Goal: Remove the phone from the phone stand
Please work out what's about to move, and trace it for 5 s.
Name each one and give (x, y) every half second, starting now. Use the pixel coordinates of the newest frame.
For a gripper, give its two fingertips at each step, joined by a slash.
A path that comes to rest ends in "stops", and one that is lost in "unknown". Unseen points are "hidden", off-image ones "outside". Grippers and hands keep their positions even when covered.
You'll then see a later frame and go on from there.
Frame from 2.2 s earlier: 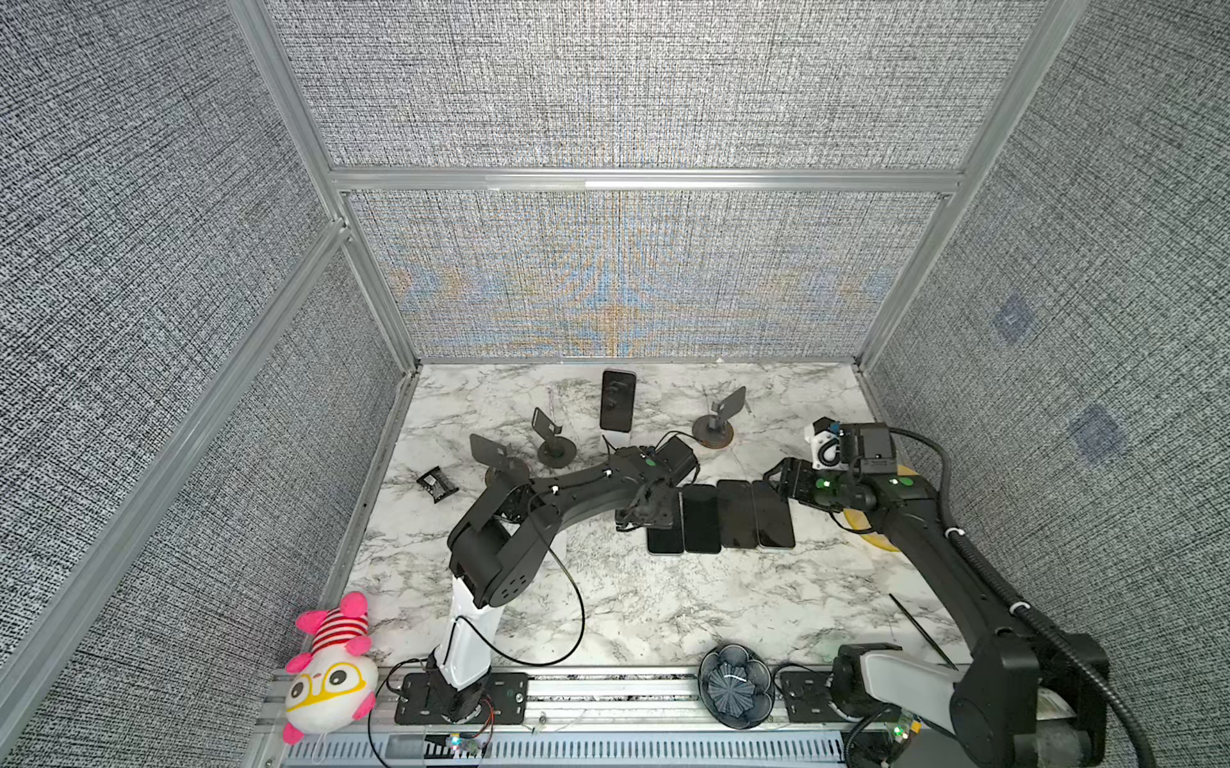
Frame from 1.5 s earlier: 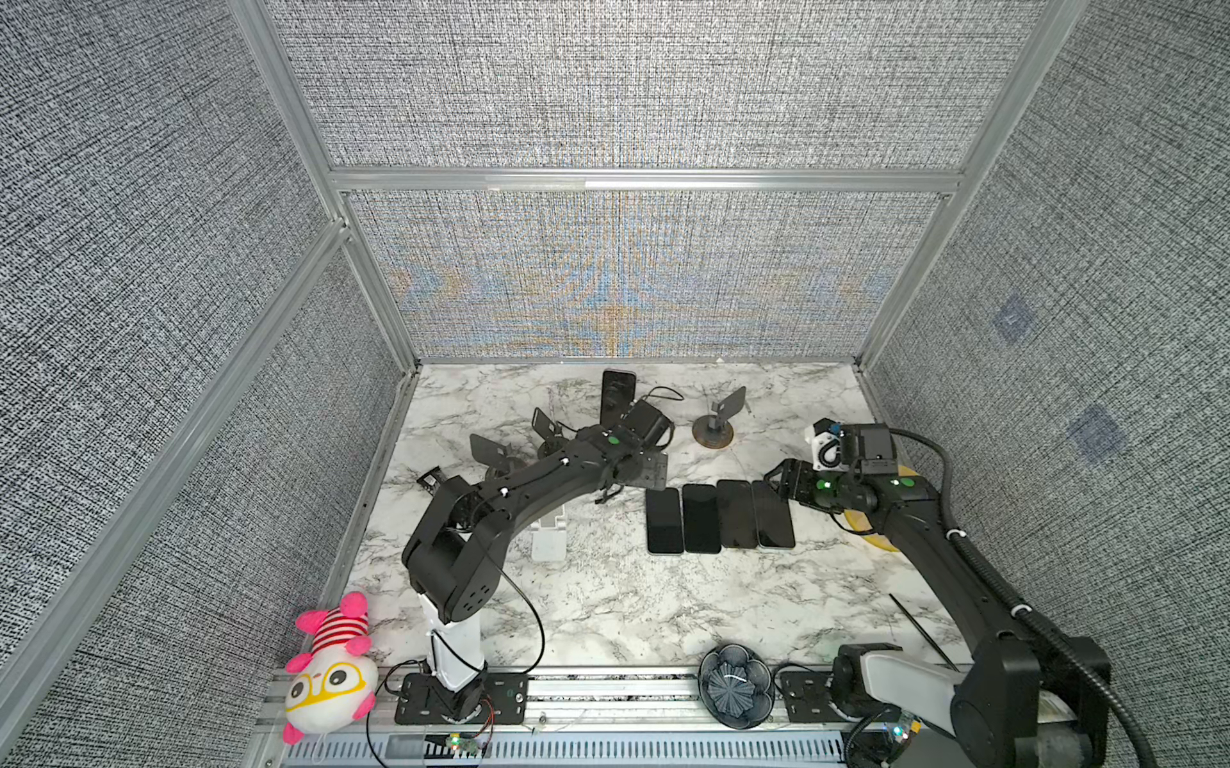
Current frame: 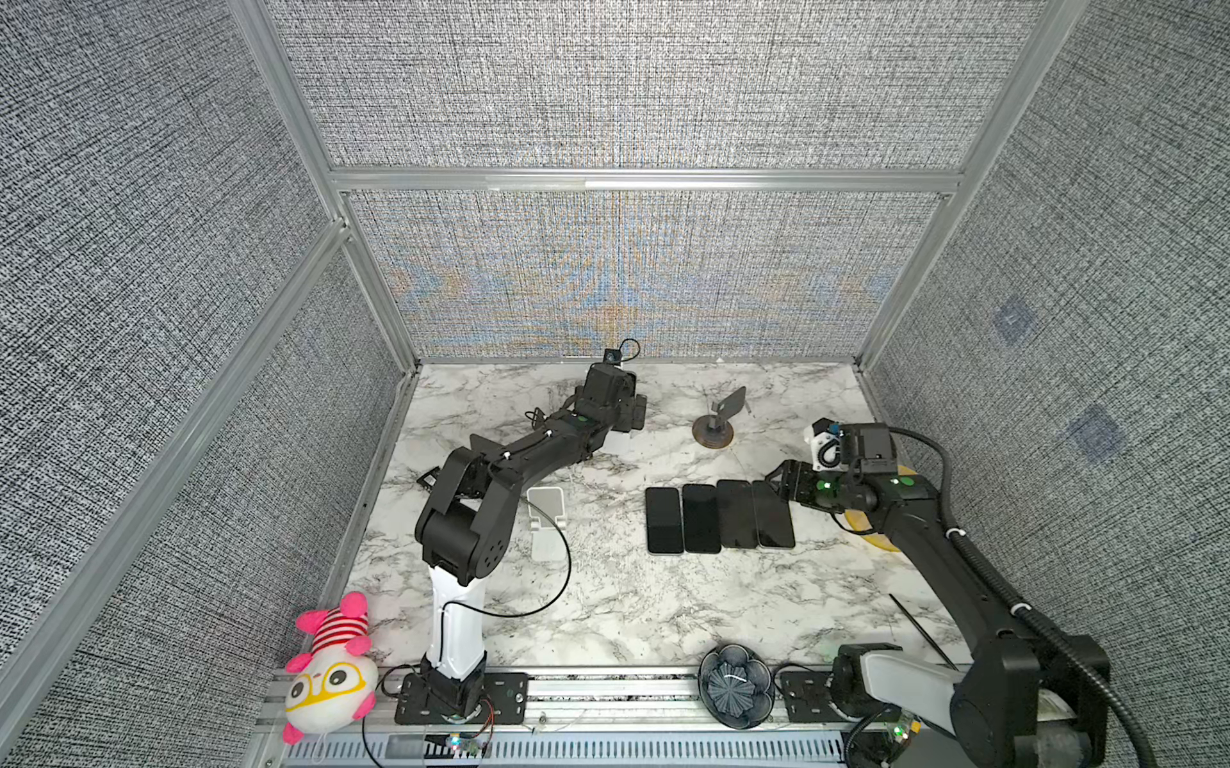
robot's right gripper: (766, 480)/(794, 488) (767, 480)/(795, 488) (767, 481)/(795, 489) (766, 482)/(794, 490) (752, 470)/(778, 477) stops

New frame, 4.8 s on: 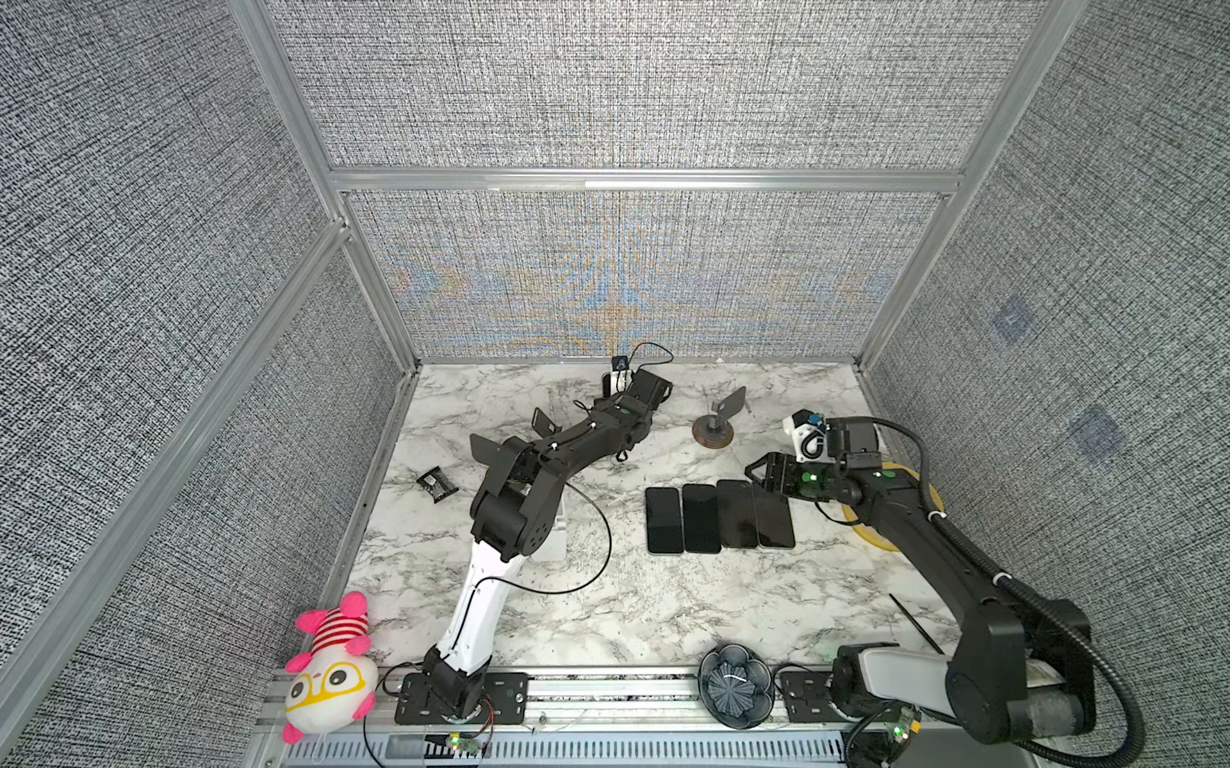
black smartphone: (617, 401) (617, 396) (613, 396) (614, 444) (628, 511) (623, 517) stops
robot's left gripper: (603, 406)/(633, 403) (604, 398)/(636, 394) (601, 390)/(636, 386) (598, 452)/(635, 453) (611, 512)/(648, 511) (603, 524)/(639, 524) (597, 527)/(631, 527) (601, 527)/(635, 527) stops

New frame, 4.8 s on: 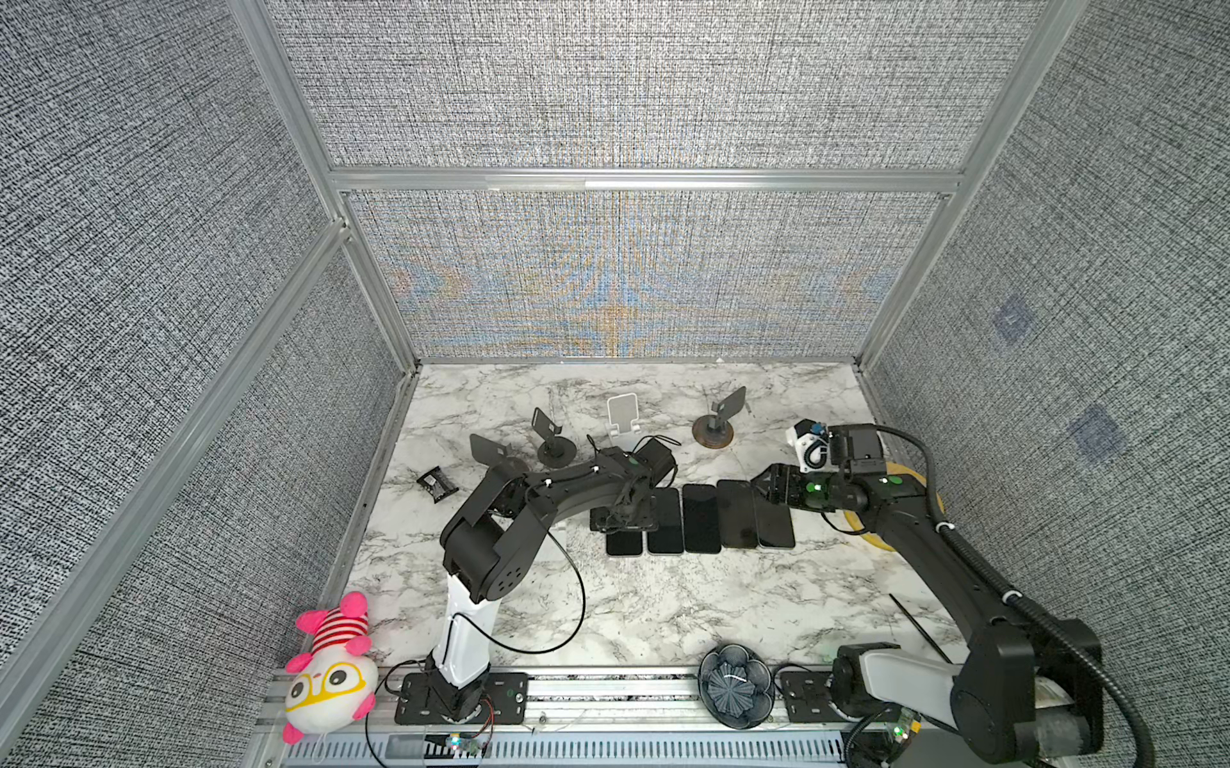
robot's left gripper: (604, 526)/(642, 526) (607, 522)/(646, 521) (597, 523)/(620, 522) (597, 523)/(599, 523) (596, 526)/(598, 526) (604, 526)/(606, 526) (603, 525)/(610, 524) (538, 474)/(591, 474) (409, 504)/(463, 486) (427, 483)/(478, 472) (446, 460)/(495, 456)
robot's right gripper: (752, 484)/(777, 489) (752, 484)/(778, 489) (753, 484)/(779, 490) (754, 486)/(780, 491) (754, 486)/(780, 491) (754, 486)/(780, 491) (753, 490)/(780, 495) (765, 477)/(808, 484) (785, 486)/(835, 489) (780, 495)/(828, 496) (780, 475)/(829, 475)

